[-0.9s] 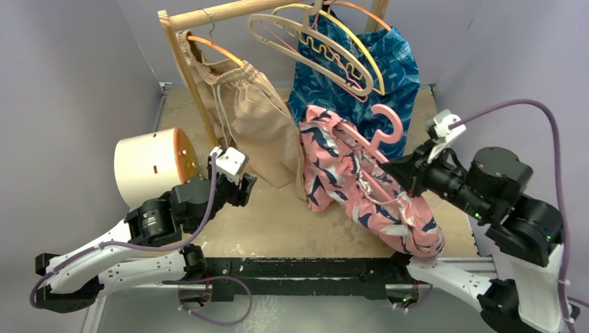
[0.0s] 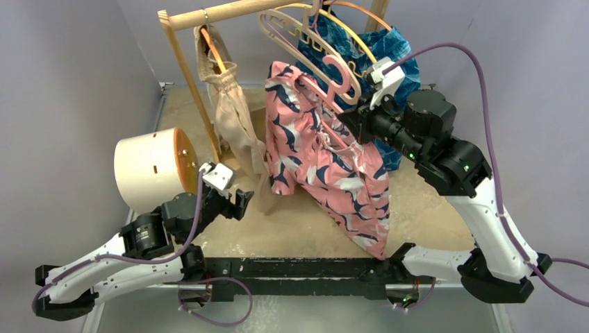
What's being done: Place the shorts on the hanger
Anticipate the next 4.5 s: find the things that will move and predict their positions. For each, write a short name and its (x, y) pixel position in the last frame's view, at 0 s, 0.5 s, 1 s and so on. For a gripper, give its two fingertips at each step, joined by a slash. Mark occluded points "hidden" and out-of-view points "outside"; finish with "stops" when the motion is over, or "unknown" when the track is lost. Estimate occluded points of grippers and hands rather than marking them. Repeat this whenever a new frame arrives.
pink patterned shorts: (329, 152) (309, 110) (290, 97) (270, 81) (258, 78) (258, 80) (260, 81) (263, 85) stops
pink plastic hanger: (329, 103) (311, 68) (279, 51) (257, 41) (242, 39) (243, 40) stops
beige shorts on orange hanger: (236, 118) (243, 120) (250, 123) stops
beige plastic hanger: (311, 51) (312, 48) (316, 48) (320, 50) (325, 52) (321, 53) (321, 53) (320, 53) (315, 53) (312, 53)
robot's left gripper: (234, 178)/(253, 190) (235, 181)/(254, 193) (233, 181)/(252, 193) (232, 180)/(252, 193) (231, 180)/(251, 193) (232, 180)/(251, 193) (232, 180)/(251, 193) (228, 178)/(249, 190) (212, 163)/(234, 166) (225, 164)/(247, 167)
robot's right gripper: (343, 113)/(343, 113) (320, 75)/(320, 75) (289, 62)/(289, 62) (265, 52)/(265, 52) (250, 51)/(250, 51) (250, 49)/(250, 49) (246, 48)/(252, 45) (273, 69)/(300, 58) (334, 116)/(365, 102) (359, 151)/(385, 148)

